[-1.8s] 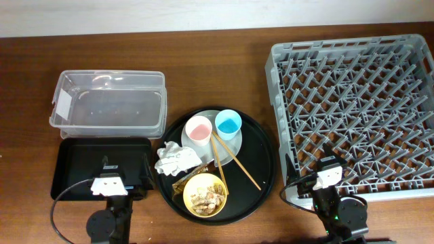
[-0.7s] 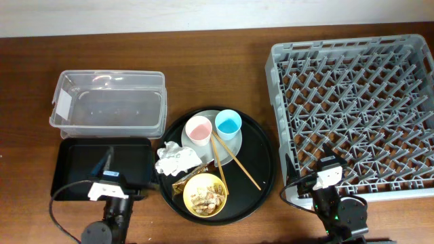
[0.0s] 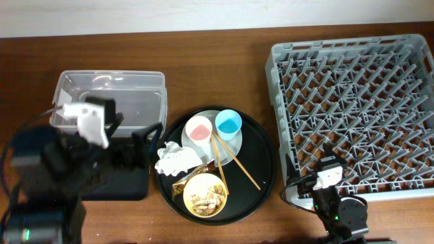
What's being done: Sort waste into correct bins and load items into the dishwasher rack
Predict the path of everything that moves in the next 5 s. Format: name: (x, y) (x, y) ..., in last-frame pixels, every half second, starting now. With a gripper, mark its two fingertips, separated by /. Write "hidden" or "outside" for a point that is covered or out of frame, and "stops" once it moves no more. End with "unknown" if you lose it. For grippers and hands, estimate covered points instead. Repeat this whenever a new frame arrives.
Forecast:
crumpled white napkin: (178, 159) (178, 159) (178, 159) (178, 159) (178, 160) (163, 117) (151, 106) (141, 106) stops
robot's left gripper: (124, 115)/(160, 124) (142, 149)/(165, 144) (166, 170)/(184, 159) (159, 171)/(177, 154) (171, 165)/(171, 165) (164, 124)/(164, 124) (118, 89)/(118, 89) (117, 109)/(139, 99) (162, 160)/(188, 156) (171, 162)/(197, 163) (164, 173)/(182, 173)

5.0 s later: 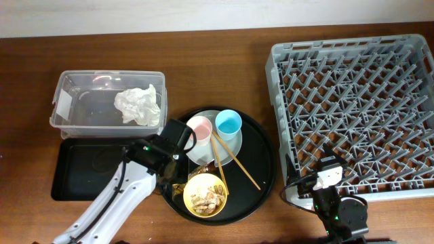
gold wrapper: (193, 178) (193, 178) (193, 178) (193, 178) (193, 178) (197, 183) (199, 185) (198, 185) (187, 166) (144, 95) (146, 105)
yellow bowl: (205, 195) (205, 195) (205, 195) (205, 195) (205, 195) (215, 196) (221, 197) stops
food scraps: (207, 199) (207, 199) (207, 199) (207, 199) (207, 199) (217, 200) (224, 201) stops
pink cup: (199, 130) (199, 130) (199, 130) (199, 130) (199, 130) (194, 133) (191, 136) stops
blue cup: (228, 124) (228, 124) (228, 124) (228, 124) (228, 124) (222, 123) (218, 122) stops
robot's left gripper: (164, 173)/(182, 173) (178, 184)/(185, 184) (184, 176)/(195, 178) (170, 176)/(181, 177) (181, 184)/(182, 184) (193, 187)/(196, 188) (183, 181)/(199, 186) (187, 187)/(197, 191) (195, 176)/(195, 176) (142, 97)/(143, 97) (137, 108)/(155, 103)

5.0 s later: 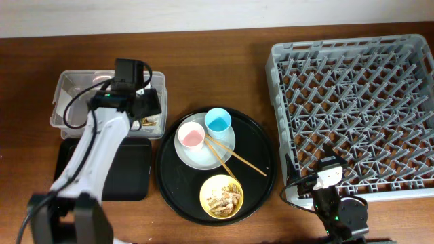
yellow bowl: (221, 197) (221, 197) hidden (221, 197) (221, 196) (206, 185) (181, 168) (154, 153) (117, 152) (94, 149) (93, 145)
food scraps: (224, 201) (224, 201) hidden hidden hidden hidden hidden hidden (106, 157) (94, 159) (95, 175)
robot's left gripper: (137, 108)/(155, 103) (200, 158)/(214, 160) (243, 202)/(252, 208) (238, 205)/(246, 210) (238, 202)/(242, 205) (239, 204)/(239, 205) (235, 195)/(235, 195) (160, 143)/(160, 143) (116, 139)/(116, 139) (96, 142)/(96, 142) (87, 140)/(87, 140)
robot's right gripper: (288, 154)/(323, 145) (288, 154)/(323, 145) (288, 154)/(323, 145) (288, 154)/(323, 145) (288, 154)/(323, 145) (288, 154)/(323, 145) (288, 154)/(323, 145) (288, 154)/(323, 145) (288, 154)/(323, 145) (287, 153)/(322, 142) (299, 152)/(336, 142)

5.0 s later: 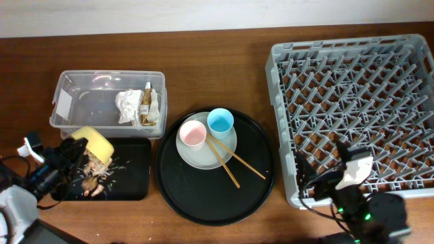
yellow bowl: (93, 145) (87, 144) (84, 144) (89, 143) (105, 149) (127, 166) (152, 182) (165, 174) (177, 176) (181, 180) (182, 181)
wooden chopstick: (236, 157) (236, 157) (236, 157) (236, 157) (236, 157) (236, 157) (229, 152) (225, 153) stops
robot's left gripper: (87, 140)/(87, 140) (83, 137)/(83, 137) (74, 143)/(74, 143) (75, 143)/(75, 143) (98, 141)/(98, 141) (131, 157)/(131, 157) (163, 176)/(163, 176) (177, 172)/(177, 172) (193, 173)/(193, 173) (191, 178)/(198, 178) (192, 170)/(202, 170)
robot's right gripper: (299, 152)/(336, 142) (291, 140)/(329, 134) (270, 155)/(295, 145) (253, 171)/(272, 160) (252, 173)/(265, 166) (251, 174)/(257, 170) (243, 169)/(245, 168) (242, 161)/(245, 160) (236, 170)/(244, 166) (240, 175)/(249, 169) (240, 175)/(247, 170)

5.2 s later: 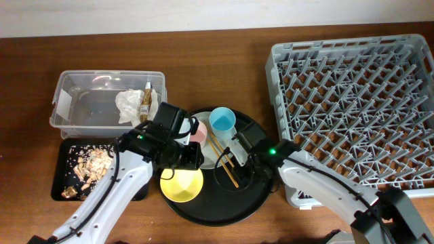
pink cup: (193, 135) (193, 135) (190, 136) (190, 136) (190, 136) (190, 136) (190, 136) (190, 137) (189, 139) (188, 142) (187, 143)
wooden chopstick: (224, 153) (224, 153) (212, 142) (241, 100) (298, 91) (300, 97) stops
wooden chopstick: (220, 161) (220, 161) (218, 161) (218, 161) (218, 161) (218, 161) (218, 161) (217, 159) (215, 149) (213, 140) (236, 102)
robot's left gripper: (192, 159)/(203, 160) (178, 155)/(188, 154) (176, 155)/(187, 154) (176, 155)/(187, 153) (176, 154)/(187, 153) (176, 154)/(187, 153) (176, 154)/(187, 153) (151, 150)/(162, 146) (151, 149)/(161, 145) (151, 151)/(161, 146) (151, 154)/(161, 150)
robot's right gripper: (235, 179)/(242, 174) (238, 180)/(241, 178) (234, 169)/(234, 169) (265, 128)/(266, 128) (308, 125)/(308, 125) (294, 129)/(307, 128) (257, 147)/(268, 145) (225, 183)/(237, 173) (229, 183)/(233, 180) (228, 171)/(229, 171) (256, 128)/(256, 128)

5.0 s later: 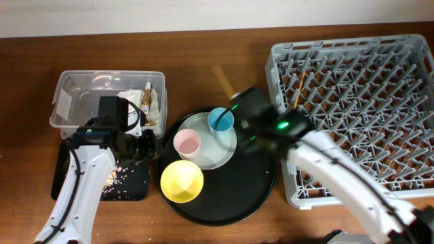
pink cup: (187, 143) (187, 143) (187, 143) (187, 143) (187, 143) (194, 135) (211, 116) (226, 112) (232, 114) stops
wooden chopstick: (236, 102) (312, 92) (311, 99) hidden hidden hidden (302, 106) stops
robot's left gripper: (151, 154)/(161, 150) (151, 154)/(161, 150) (151, 154)/(161, 150) (153, 154)/(163, 150) (170, 143)/(181, 141) (177, 144)/(178, 144) (180, 121)/(180, 121) (212, 107)/(212, 107) (213, 107)/(213, 107) (213, 108)/(213, 108) (212, 105)/(213, 109)
robot's right gripper: (256, 128)/(256, 128) (319, 120)/(319, 120) (319, 123)/(319, 123) (304, 128)/(319, 126) (274, 142)/(288, 140) (263, 143)/(277, 140) (272, 106)/(293, 104) (272, 118)/(273, 100) (252, 139)/(244, 108) (239, 140)/(232, 114) (237, 134)/(232, 112)

